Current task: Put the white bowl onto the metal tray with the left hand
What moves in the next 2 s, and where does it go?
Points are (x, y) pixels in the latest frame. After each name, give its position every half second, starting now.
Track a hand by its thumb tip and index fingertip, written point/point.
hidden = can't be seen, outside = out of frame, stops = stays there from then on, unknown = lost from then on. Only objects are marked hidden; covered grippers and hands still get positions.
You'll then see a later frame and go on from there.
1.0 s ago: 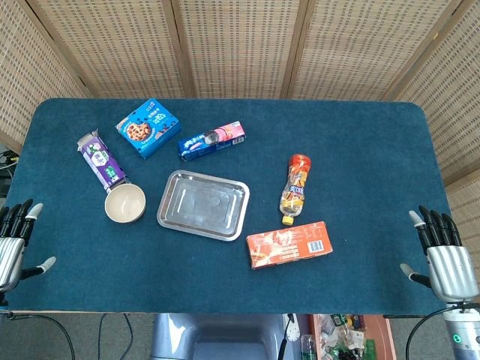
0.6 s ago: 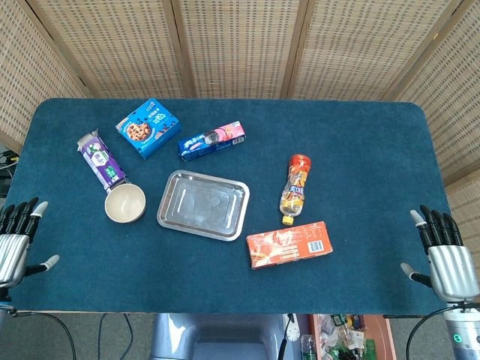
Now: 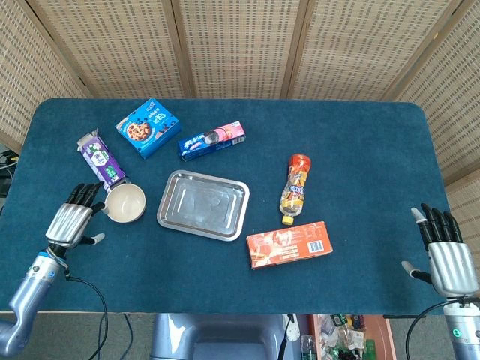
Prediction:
white bowl: (125, 203) (125, 203) (126, 199) (168, 196) (193, 196)
left hand: (103, 236)/(107, 211) (115, 222)/(118, 212) (118, 218)/(119, 211) (156, 216)/(158, 209) (181, 216)/(182, 210)

